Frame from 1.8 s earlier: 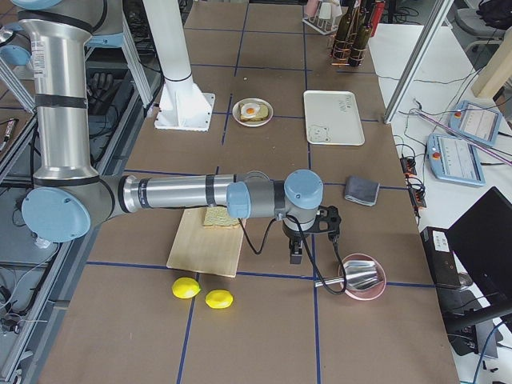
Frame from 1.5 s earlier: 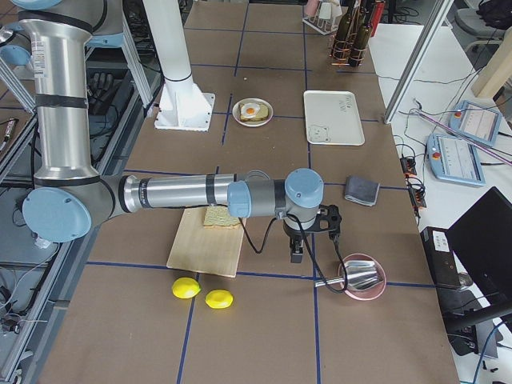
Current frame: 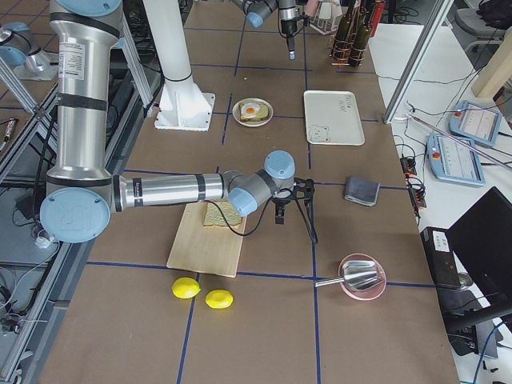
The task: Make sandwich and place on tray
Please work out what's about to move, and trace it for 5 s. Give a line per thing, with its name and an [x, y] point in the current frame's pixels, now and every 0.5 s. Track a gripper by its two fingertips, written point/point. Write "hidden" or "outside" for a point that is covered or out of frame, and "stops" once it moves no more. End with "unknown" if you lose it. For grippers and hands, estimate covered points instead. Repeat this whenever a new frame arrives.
plain bread slice: [222, 214] [222, 214] [222, 214] [222, 214] [223, 214] [224, 213] [225, 209] [227, 200] [234, 189] [238, 182] hidden
robot's left gripper: [289, 55]/[291, 59] [283, 60]/[284, 64] [282, 62]/[284, 65] [282, 62]/[284, 66] [282, 63]/[284, 66] stops
robot's right gripper: [283, 197]/[281, 219] [253, 195]/[248, 215] [230, 206]/[225, 226] [225, 213]/[220, 231] [222, 217]/[219, 231] [221, 222]/[221, 225] [224, 217]/[224, 217] [225, 208]/[225, 208] [232, 195]/[232, 195] [245, 177]/[245, 177] [266, 151]/[266, 151]

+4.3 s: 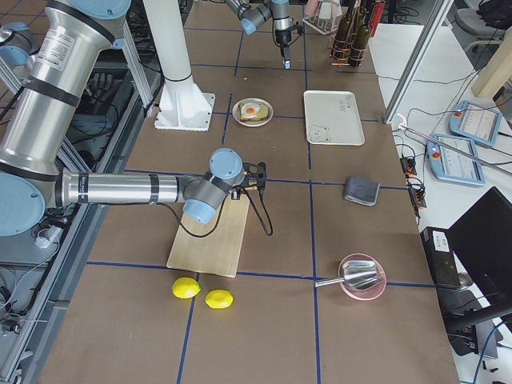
plain bread slice: [238, 182] hidden [290, 114] [276, 106] [260, 96] [258, 99] [258, 105] [258, 110] stops
robot's left gripper: [284, 64]/[286, 68] [284, 65]/[286, 70] [284, 66]/[287, 70] [284, 66]/[287, 70] [284, 66]/[286, 70] [284, 65]/[286, 70] [284, 65]/[286, 70] [285, 66]/[287, 70] [284, 65]/[287, 70] [273, 74]/[276, 79] [255, 88]/[258, 95]
robot's right gripper: [238, 186]/[238, 186] [254, 166]/[254, 166] [280, 127]/[280, 127] [279, 93]/[279, 93] [256, 93]/[256, 93] [246, 99]/[246, 99] [256, 106]/[256, 106] [258, 108]/[257, 111] [258, 100]/[255, 116] [267, 107]/[264, 122] [276, 123]/[276, 138]

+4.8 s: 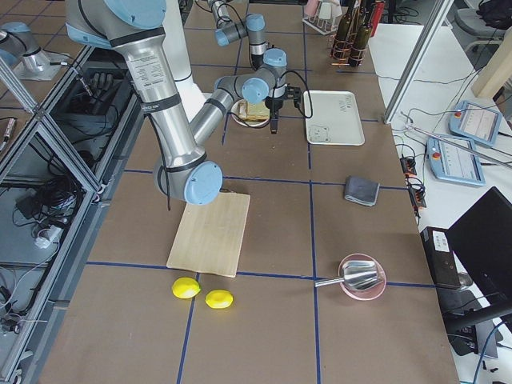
plain bread slice: [258, 111] [258, 111] [258, 111] [258, 111] [260, 109] [265, 103] [285, 100] [319, 99] [343, 102] [345, 106] [346, 110]
white round plate: [253, 112] [253, 112] [253, 112] [253, 112] [254, 110] [258, 106] [276, 103] [308, 103] [335, 107] [336, 112] [337, 116]
bread slice with fried egg: [254, 112] [254, 112] [254, 112] [254, 112] [255, 110] [258, 106] [276, 103] [308, 103] [333, 108] [334, 113] [334, 118]
robot's left gripper: [261, 84]/[264, 90] [252, 93]/[253, 98] [250, 98]/[251, 100] [250, 100]/[251, 103] [247, 102]/[248, 103] [250, 99]/[251, 100] [273, 89]/[273, 89] [302, 94]/[303, 95] [317, 100]/[318, 101] [318, 105]/[319, 105] [311, 92]/[319, 94]
robot's right gripper: [272, 117]/[272, 132] [280, 127]/[281, 143] [283, 129]/[284, 146] [283, 130]/[284, 146] [283, 132]/[285, 148] [286, 149]/[290, 166] [284, 175]/[290, 194] [281, 201]/[287, 223] [285, 205]/[291, 228] [289, 202]/[295, 225] [289, 202]/[295, 226]

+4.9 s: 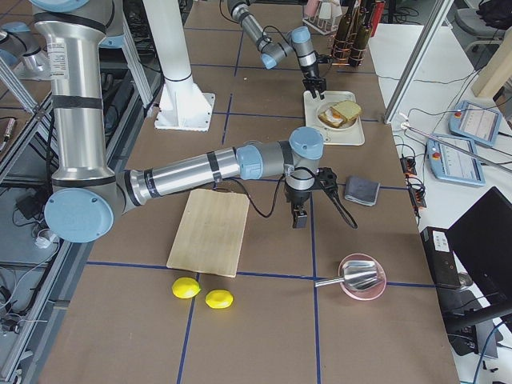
robot's left gripper: [312, 95]/[320, 96] [305, 66]/[311, 70] [308, 38]/[308, 46] [313, 8]/[309, 17] outside/[308, 7] [306, 1]/[304, 10] outside outside stops
robot's right gripper: [289, 202]/[295, 226] [290, 203]/[296, 226] [290, 207]/[295, 231] [288, 214]/[291, 240] [289, 215]/[291, 241] [287, 219]/[289, 245] [284, 232]/[285, 260] [279, 235]/[279, 264] [276, 239]/[275, 268] [270, 243]/[268, 272] [273, 241]/[271, 270]

